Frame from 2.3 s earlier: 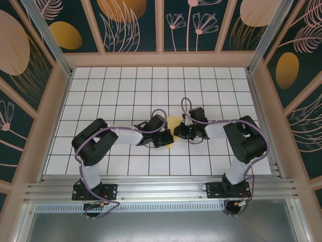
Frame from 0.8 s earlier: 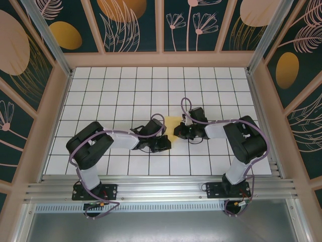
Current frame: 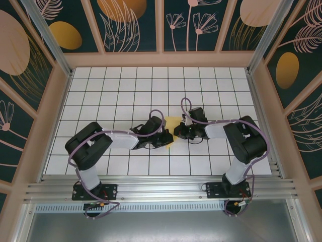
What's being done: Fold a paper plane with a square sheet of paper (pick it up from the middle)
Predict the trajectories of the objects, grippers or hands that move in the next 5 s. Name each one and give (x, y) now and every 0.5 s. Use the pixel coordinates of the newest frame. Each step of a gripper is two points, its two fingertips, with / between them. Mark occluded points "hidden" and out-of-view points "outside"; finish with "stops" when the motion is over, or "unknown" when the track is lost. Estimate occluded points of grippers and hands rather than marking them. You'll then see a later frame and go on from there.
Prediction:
robot's left gripper: (172, 140)/(173, 140) (170, 144)/(171, 143) (170, 144)/(170, 143) (170, 144)/(170, 143) (170, 143)/(171, 143) (171, 135)/(174, 135) (167, 136)/(168, 136) (166, 138)/(167, 137) (166, 138)/(167, 138) (164, 137)/(167, 136) (160, 135)/(165, 135)
robot's right gripper: (174, 134)/(174, 134) (175, 133)/(175, 134) (174, 135)/(174, 135) (177, 132)/(178, 132) (186, 125)/(187, 126) (187, 126)/(190, 128) (181, 131)/(185, 133) (178, 131)/(182, 133) (175, 130)/(178, 132) (176, 130)/(177, 131) (173, 131)/(173, 132)

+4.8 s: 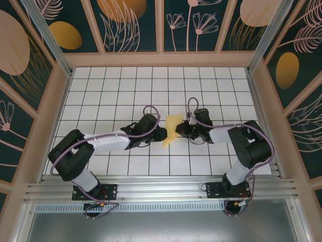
yellow folded paper: (173, 129) (171, 128) (172, 127) (172, 127) (172, 127) (171, 126) (171, 125) (171, 125) (169, 126) (167, 128) (166, 130)
robot's left gripper: (161, 134)/(166, 133) (161, 137)/(166, 137) (161, 139)/(167, 141) (160, 137)/(166, 139) (161, 137)/(164, 138) (160, 137)/(164, 138) (158, 137)/(163, 138) (160, 137)/(161, 138) (160, 139)/(160, 140) (158, 142)/(158, 142) (158, 142)/(159, 142)
robot's right gripper: (175, 130)/(176, 130) (172, 130)/(173, 131) (171, 129)/(172, 129) (170, 127)/(171, 128) (170, 127)/(171, 128) (170, 127)/(171, 128) (170, 126)/(170, 126) (170, 127)/(170, 127) (171, 120)/(177, 123) (178, 121)/(182, 123) (169, 128)/(170, 129)

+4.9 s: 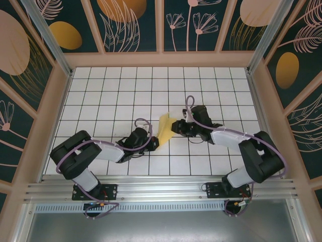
yellow folded paper: (166, 130) (165, 130) (164, 130) (163, 130) (164, 132) (170, 134) stops
robot's left gripper: (158, 142)/(159, 142) (158, 143)/(158, 143) (158, 143)/(158, 143) (158, 143)/(159, 143) (158, 144)/(159, 144) (163, 144)/(164, 144) stops
robot's right gripper: (171, 128)/(173, 129) (163, 128)/(164, 129) (159, 128)/(160, 129) (159, 128)/(160, 128) (161, 128)/(162, 128) (166, 129)/(168, 129) (166, 133)/(168, 133) stops

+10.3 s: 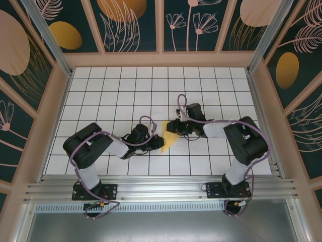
robot's left gripper: (165, 143)/(165, 143) (164, 144)/(164, 144) (162, 144)/(163, 143) (163, 144)/(163, 144) (164, 140)/(165, 140) (167, 140)/(167, 140) (164, 138)/(166, 139) (161, 136)/(162, 136) (162, 135)/(162, 135) (161, 139)/(161, 139) (158, 140)/(162, 141)
robot's right gripper: (166, 129)/(168, 130) (163, 131)/(165, 132) (162, 132)/(165, 133) (167, 126)/(170, 127) (176, 135)/(177, 135) (175, 134)/(176, 135) (175, 134)/(176, 135) (174, 133)/(175, 134) (174, 127)/(176, 128) (168, 129)/(170, 130) (168, 131)/(169, 132)

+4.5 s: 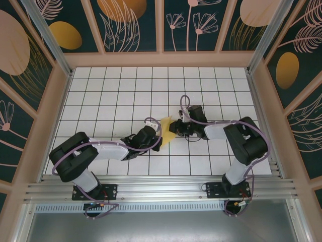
yellow folded paper: (167, 131) (167, 131) (166, 130) (166, 130) (166, 130) (165, 131) (163, 131) (163, 132) (161, 134) stops
robot's left gripper: (161, 139)/(161, 139) (158, 140)/(162, 141) (160, 141)/(164, 142) (158, 140)/(163, 141) (156, 139)/(162, 141) (156, 141)/(161, 142) (156, 141)/(157, 142) (157, 143)/(158, 143) stops
robot's right gripper: (168, 129)/(169, 130) (168, 131)/(169, 132) (168, 131)/(169, 132) (168, 131)/(169, 132) (167, 131)/(168, 132) (167, 132)/(168, 132) (167, 132)/(168, 132) (168, 132)/(169, 133) (168, 130)/(169, 131) (160, 130)/(161, 131) (156, 133)/(157, 134)

